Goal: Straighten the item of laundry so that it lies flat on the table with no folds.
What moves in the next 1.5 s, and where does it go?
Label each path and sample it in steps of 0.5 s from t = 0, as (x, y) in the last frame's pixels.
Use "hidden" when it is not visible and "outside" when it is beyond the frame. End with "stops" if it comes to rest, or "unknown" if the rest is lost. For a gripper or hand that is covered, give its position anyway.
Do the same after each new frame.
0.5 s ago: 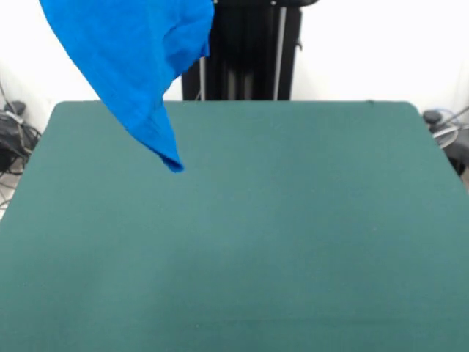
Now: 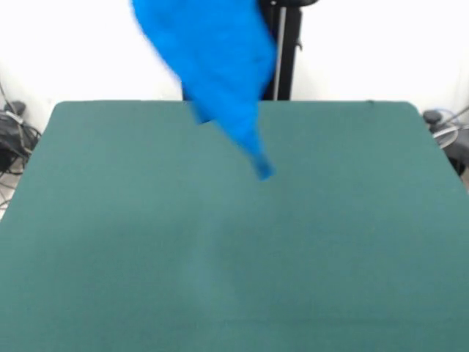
blue cloth: (214, 53) (246, 26) (158, 63) (188, 54)

